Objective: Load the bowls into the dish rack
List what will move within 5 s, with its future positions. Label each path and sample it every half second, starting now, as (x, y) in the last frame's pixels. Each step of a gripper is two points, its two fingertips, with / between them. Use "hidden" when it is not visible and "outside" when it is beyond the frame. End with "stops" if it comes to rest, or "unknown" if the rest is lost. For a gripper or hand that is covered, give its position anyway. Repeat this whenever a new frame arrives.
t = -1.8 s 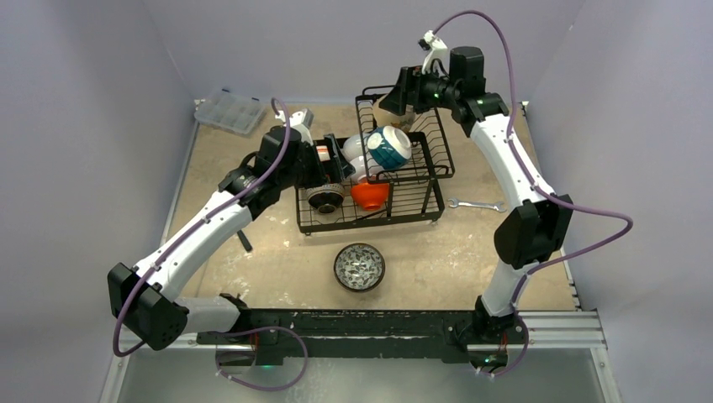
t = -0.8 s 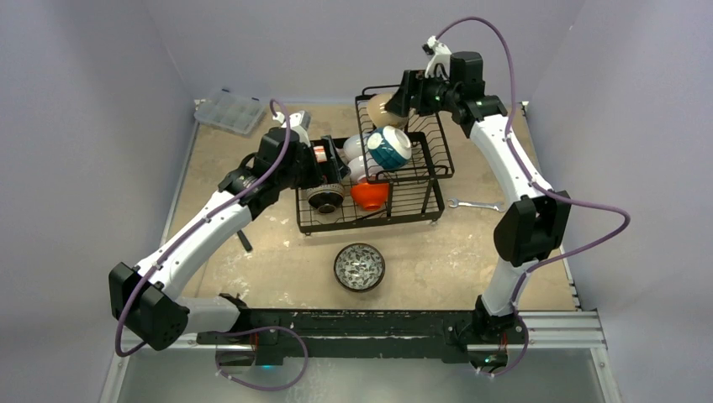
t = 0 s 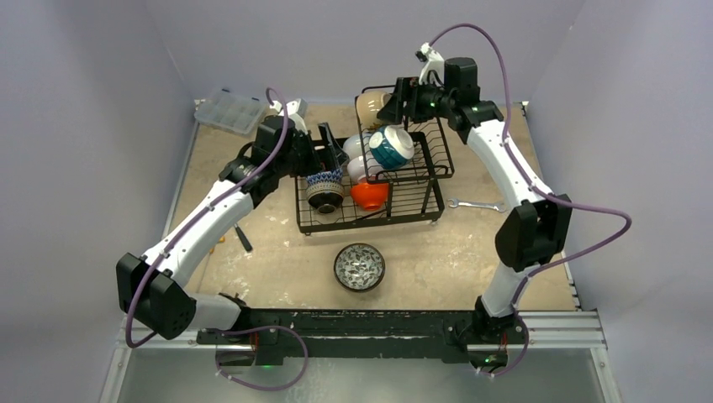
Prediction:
tan bowl: (375, 110) (375, 110) (375, 110) (375, 110) (375, 110) (375, 110) (369, 111) (361, 111) stops
black wire dish rack: (374, 165) (374, 165) (374, 165) (374, 165) (374, 165) (374, 165) (364, 164) (354, 164) (352, 164) stops
teal and white bowl: (391, 147) (391, 147) (390, 147) (389, 148) (391, 148) (391, 148) (379, 149) (367, 150) (364, 150) stops
robot's left gripper: (317, 163)/(347, 157) (316, 170)/(346, 164) (316, 169)/(345, 164) (310, 174)/(340, 168) (275, 205)/(306, 196) (283, 222)/(301, 216) (289, 207)/(291, 206) (265, 204)/(287, 194) (257, 201)/(284, 188) (296, 219)/(320, 213) (316, 237)/(333, 234)
robot's right gripper: (378, 114)/(400, 111) (390, 124)/(415, 117) (386, 144)/(408, 137) (383, 144)/(402, 135) (386, 142)/(409, 135) (386, 147)/(408, 139) (376, 146)/(394, 139) (369, 147)/(387, 141) (372, 151)/(392, 144) (363, 155)/(380, 147) (359, 161)/(378, 151)

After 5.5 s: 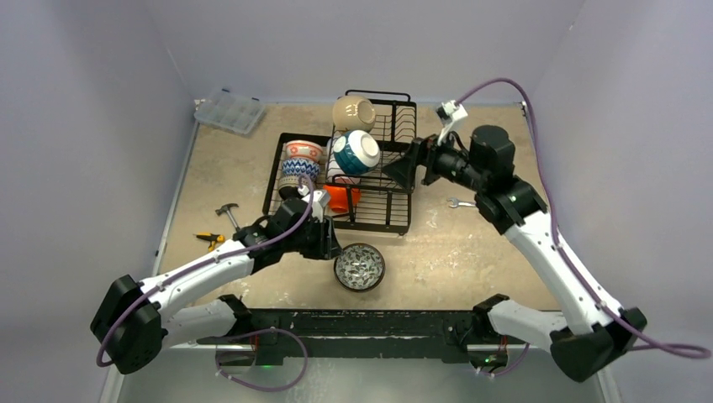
robot's left gripper: (332, 250)/(342, 251) (339, 256)/(347, 258) (342, 257)/(349, 259) (349, 255)/(350, 256) (345, 257)/(347, 257) (345, 255)/(346, 255) (337, 261)/(348, 262) (336, 265)/(343, 266) (334, 257)/(336, 258) (331, 251)/(333, 252) (346, 248)/(347, 249)
robot's right gripper: (383, 167)/(407, 155) (402, 216)/(425, 206) (404, 244)/(423, 236) (398, 256)/(414, 249) (393, 260)/(408, 255) (386, 269)/(397, 266) (382, 271)/(384, 271) (377, 265)/(377, 264) (379, 263)/(379, 263) (380, 267)/(391, 264) (373, 261)/(385, 255)

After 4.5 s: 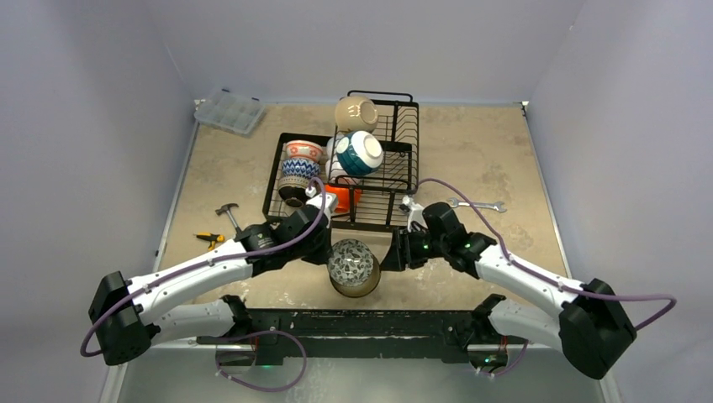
black-and-white floral bowl: (350, 263) (362, 261) (374, 260) (379, 260) (380, 260) (372, 260) (370, 256) (377, 256) stops
robot's left gripper: (331, 251)/(332, 252) (344, 249)/(346, 249) (355, 244)/(362, 246) (356, 256)/(374, 257) (370, 267)/(383, 265) (370, 268)/(374, 267) (367, 263)/(372, 262) (366, 260)/(378, 256) (369, 269)/(381, 259) (374, 264)/(384, 254) (375, 261)/(382, 255)
robot's right gripper: (380, 266)/(390, 263) (373, 261)/(385, 255) (383, 258)/(384, 258) (385, 252)/(385, 252) (386, 253)/(387, 253) (378, 243)/(387, 237) (378, 244)/(389, 238) (383, 246)/(383, 246) (385, 244)/(385, 244) (386, 242)/(386, 242) (382, 239)/(387, 237)

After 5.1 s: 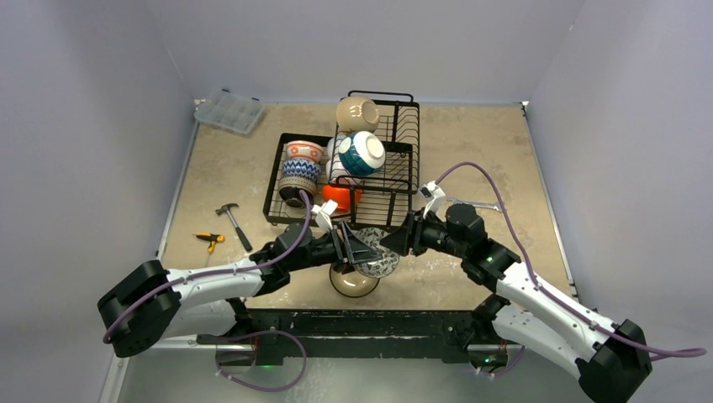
black-and-white floral bowl: (375, 253) (375, 251) (375, 252) (373, 243) (379, 220) (391, 196) (408, 168) (428, 153) (439, 153) (434, 154) (433, 149)
robot's left gripper: (375, 261)/(381, 255) (373, 260)/(380, 255) (372, 261)/(379, 255) (369, 255)/(376, 252) (376, 225)/(385, 224) (388, 192)/(402, 194) (364, 127)/(387, 127) (381, 133)/(391, 135) (387, 155)/(392, 157) (381, 153)/(384, 154) (378, 150)/(388, 155)
robot's right gripper: (381, 240)/(389, 237) (383, 240)/(389, 238) (386, 238)/(387, 238) (384, 235)/(398, 231) (388, 211)/(398, 207) (399, 184)/(400, 184) (422, 148)/(423, 148) (463, 141)/(465, 141) (465, 144)/(467, 144) (457, 144)/(458, 144) (451, 142)/(452, 142)

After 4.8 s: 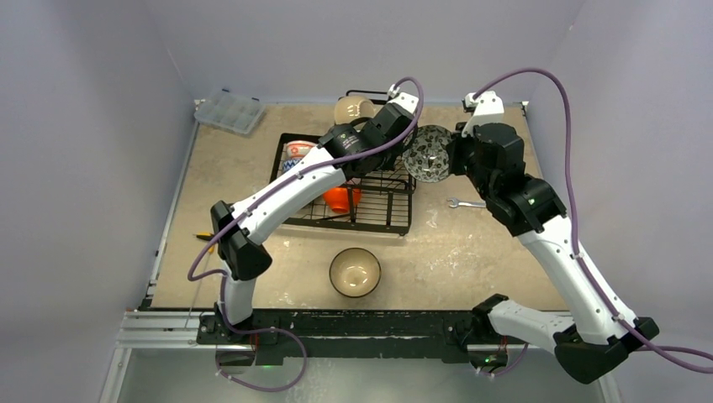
black-and-white floral bowl: (430, 154) (439, 141) (460, 160) (445, 196) (422, 228) (420, 249) (421, 256) (404, 250) (393, 247) (399, 243) (405, 240)
robot's left gripper: (380, 152)/(384, 154) (352, 128)/(374, 135) (335, 155)/(364, 162) (326, 195)/(347, 214) (368, 239)/(365, 277) (410, 259)/(394, 289) (414, 267)/(409, 276) (397, 271)/(396, 274) (395, 269)/(395, 271) (406, 266)/(406, 268) (413, 262)/(413, 265)
robot's right gripper: (451, 144)/(453, 144) (455, 133)/(456, 133) (479, 156)/(481, 156) (450, 199)/(451, 200) (427, 231)/(428, 231) (426, 255)/(427, 255) (427, 257)/(428, 257) (416, 244)/(436, 247) (410, 239)/(426, 243) (405, 244)/(415, 249) (406, 243)/(411, 246)

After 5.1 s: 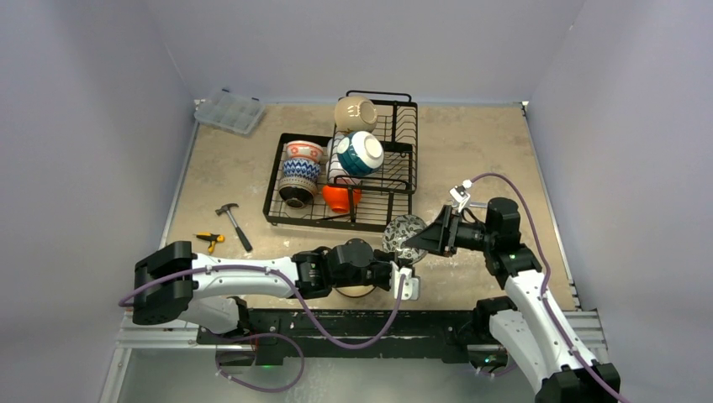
black-and-white floral bowl: (405, 239) (405, 238) (405, 241) (408, 240) (424, 211) (421, 187) (409, 179) (398, 178) (387, 183) (385, 186) (393, 184)
robot's left gripper: (413, 262)/(413, 265) (413, 261)/(413, 263) (413, 259)/(413, 263) (396, 237)/(401, 266) (340, 199)/(365, 231) (286, 189)/(319, 204) (264, 197)/(292, 198) (268, 194)/(295, 197) (271, 191)/(298, 195) (283, 189)/(306, 197) (288, 190)/(311, 200)
robot's right gripper: (406, 243)/(411, 246) (406, 243)/(411, 246) (406, 243)/(411, 246) (407, 243)/(416, 248) (420, 213)/(433, 220) (418, 188)/(432, 192) (401, 187)/(416, 188) (396, 178)/(412, 178) (386, 184)/(400, 187) (383, 189)/(394, 193) (385, 190)/(397, 195)

